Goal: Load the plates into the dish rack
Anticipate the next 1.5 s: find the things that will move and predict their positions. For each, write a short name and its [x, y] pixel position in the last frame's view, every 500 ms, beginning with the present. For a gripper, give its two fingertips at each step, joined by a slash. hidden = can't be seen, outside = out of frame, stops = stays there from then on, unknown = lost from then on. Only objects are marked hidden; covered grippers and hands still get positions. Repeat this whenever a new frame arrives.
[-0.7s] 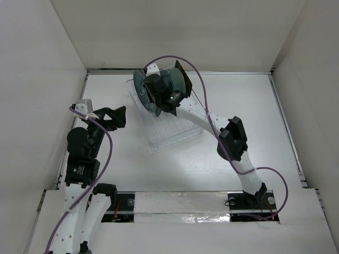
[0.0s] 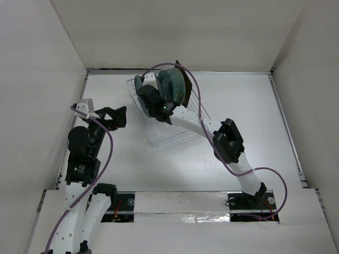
robot's right gripper: [150, 98]/[152, 98] [145, 99]/[151, 97] [153, 92]/[172, 88] [209, 100]/[228, 102]

